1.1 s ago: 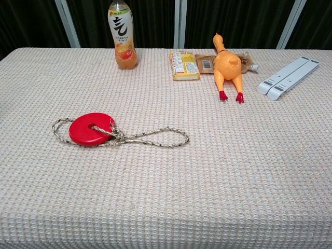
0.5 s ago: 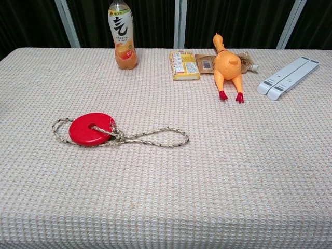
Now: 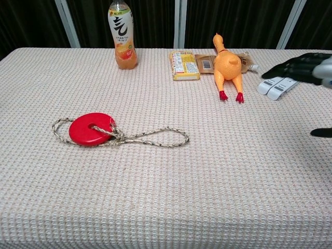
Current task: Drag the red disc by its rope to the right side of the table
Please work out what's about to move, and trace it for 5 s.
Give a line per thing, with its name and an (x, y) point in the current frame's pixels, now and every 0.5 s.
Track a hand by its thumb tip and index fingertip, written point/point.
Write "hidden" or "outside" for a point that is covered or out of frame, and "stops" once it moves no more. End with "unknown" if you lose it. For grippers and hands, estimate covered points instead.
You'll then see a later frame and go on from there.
red disc with rope: (92, 129) (92, 129) (92, 129) (92, 129) (97, 130) (105, 130) (110, 130) (167, 125) (263, 117) (303, 118) (305, 118)
robot hand: (311, 133)/(262, 77) (230, 157)/(174, 117) (218, 167)/(165, 133) (214, 169)/(164, 136) (210, 156)/(168, 128) (205, 142)/(172, 122) (206, 119)/(205, 120) (287, 93)/(284, 93) outside outside outside

